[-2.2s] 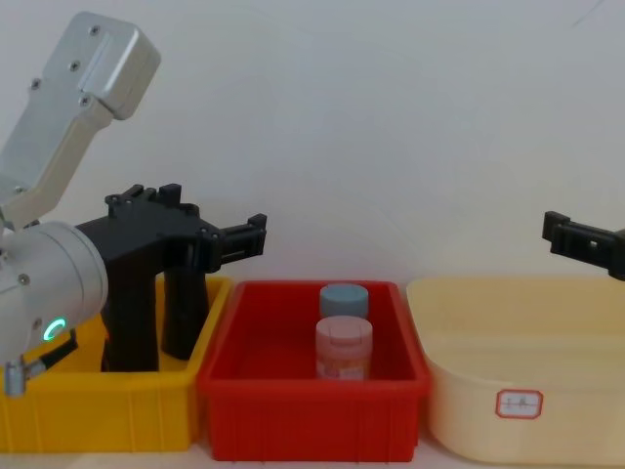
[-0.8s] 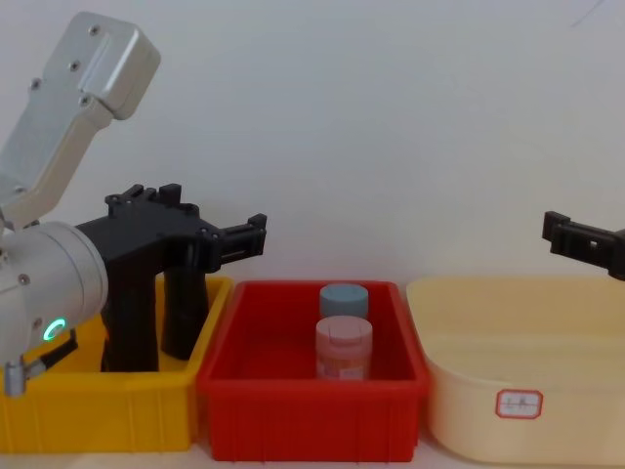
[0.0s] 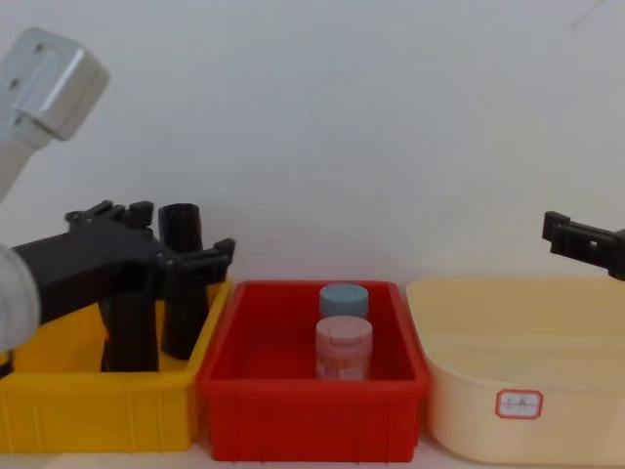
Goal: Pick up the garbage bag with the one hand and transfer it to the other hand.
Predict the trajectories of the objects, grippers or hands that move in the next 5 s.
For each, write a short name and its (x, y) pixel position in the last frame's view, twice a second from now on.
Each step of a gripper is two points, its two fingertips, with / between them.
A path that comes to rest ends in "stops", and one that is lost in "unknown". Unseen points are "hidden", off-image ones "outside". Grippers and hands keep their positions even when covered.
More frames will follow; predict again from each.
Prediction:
robot's left gripper: (154, 209)/(232, 248) (83, 228)/(157, 271) (31, 240)/(103, 278) (6, 260)/(77, 292) (39, 276)/(104, 310) (62, 274)/(125, 307) (86, 266)/(149, 298) (81, 261)/(145, 293) (70, 253)/(135, 283) (76, 240)/(142, 270) (75, 238)/(143, 264)

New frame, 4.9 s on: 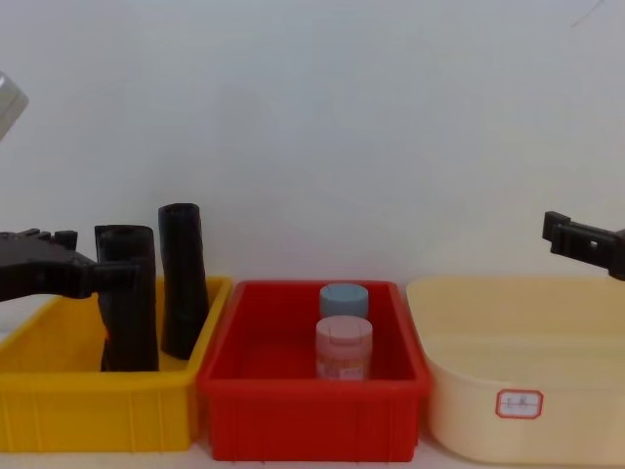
black garbage bag roll: (128, 309) (128, 309) (128, 309) (128, 309) (128, 309) (131, 295) (136, 272) (142, 250) (162, 145) (211, 94) (270, 117)
robot's left gripper: (75, 238)/(143, 265) (80, 236)/(147, 261) (80, 243)/(147, 267) (90, 251)/(156, 275) (108, 259)/(173, 284) (125, 267)/(169, 284) (133, 269)/(163, 282) (142, 218)/(172, 230) (159, 88)/(189, 99) (213, 27)/(242, 35) (278, 58)/(304, 64)

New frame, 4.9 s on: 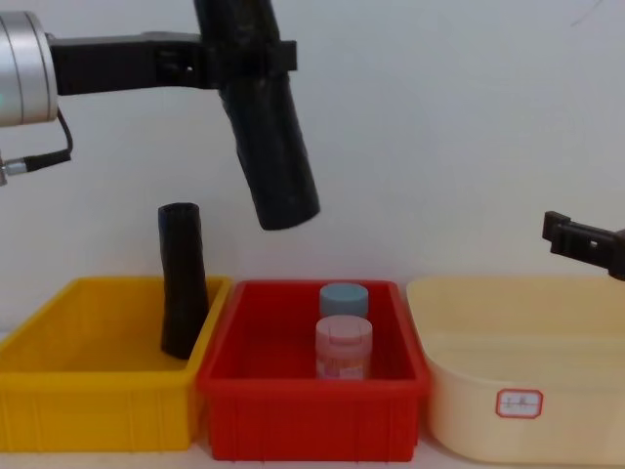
black garbage bag roll: (261, 111) (307, 138) (344, 158) (358, 165) (362, 167) stops
robot's left gripper: (267, 49)/(294, 55) (320, 82)/(345, 87) (361, 101)/(386, 107) (374, 107)/(398, 113) (377, 109)/(402, 115) stops
robot's right gripper: (546, 220)/outside (546, 220)/outside (545, 220)/outside (541, 234)/(623, 218) (528, 249)/(595, 231) (460, 230)/(516, 218) (404, 240)/(458, 226) (379, 255)/(432, 239) (369, 260)/(420, 242) (344, 259)/(394, 240) (321, 249)/(371, 230)

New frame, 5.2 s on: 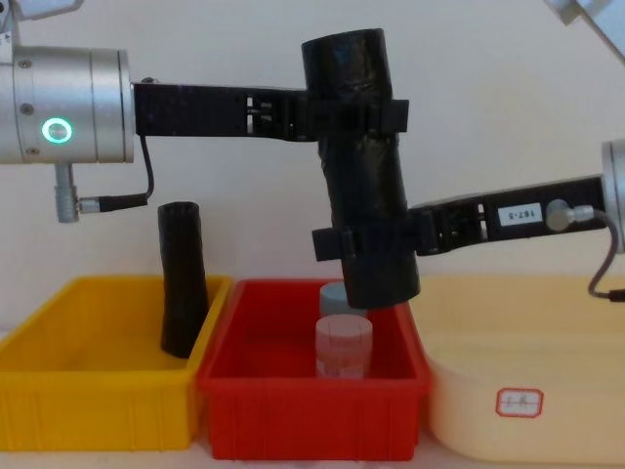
black garbage bag roll: (363, 169) (361, 169) (356, 170) (354, 170) (364, 158) (387, 140) (435, 138) (477, 160) (512, 181) (541, 210) (495, 309)
robot's left gripper: (379, 110)/(403, 115) (379, 109)/(403, 115) (379, 109)/(403, 115) (377, 109)/(406, 116) (366, 107)/(417, 119) (353, 104)/(405, 114) (314, 98)/(364, 104) (273, 92)/(324, 96) (226, 91)/(285, 97) (184, 108)/(251, 118) (163, 120)/(233, 131)
robot's right gripper: (314, 242)/(365, 224) (294, 244)/(345, 227) (293, 244)/(328, 233) (296, 243)/(322, 235) (299, 232)/(325, 225) (326, 211)/(353, 205) (376, 201)/(404, 197) (425, 219)/(455, 216) (465, 237)/(499, 233) (502, 239)/(538, 236) (503, 243)/(567, 240)

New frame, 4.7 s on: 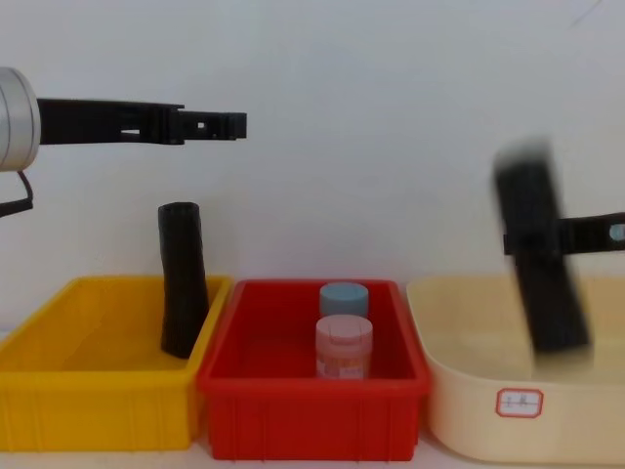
black garbage bag roll: (542, 253) (463, 347) stops
robot's left gripper: (173, 115)/(242, 125) (160, 122)/(230, 133) (156, 123)/(227, 135) stops
robot's right gripper: (506, 241)/(550, 238) (501, 245)/(575, 241) (504, 245)/(578, 242) (472, 243)/(543, 236) (388, 255)/(454, 239) (337, 280)/(400, 258) (323, 295)/(383, 271) (306, 320)/(365, 293) (302, 339)/(359, 310) (302, 353)/(358, 325) (311, 354)/(348, 335)

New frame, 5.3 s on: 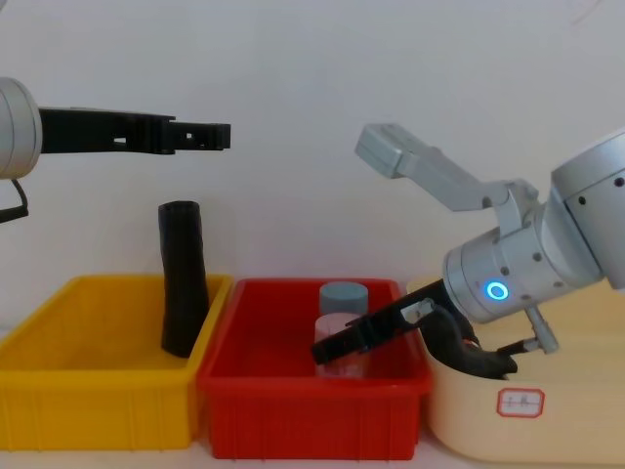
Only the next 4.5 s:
pink-lidded toothpick jar: (342, 362) (353, 316) (415, 217) (507, 201) (576, 275) (592, 359) (587, 359) (583, 359) stops
robot's right gripper: (312, 352)/(347, 334) (324, 298)/(362, 284) (385, 197)/(425, 189) (476, 180)/(520, 172) (541, 251)/(587, 243) (555, 299)/(610, 291) (552, 308)/(622, 299) (550, 266)/(622, 255) (511, 204)/(586, 194) (463, 170)/(539, 162)

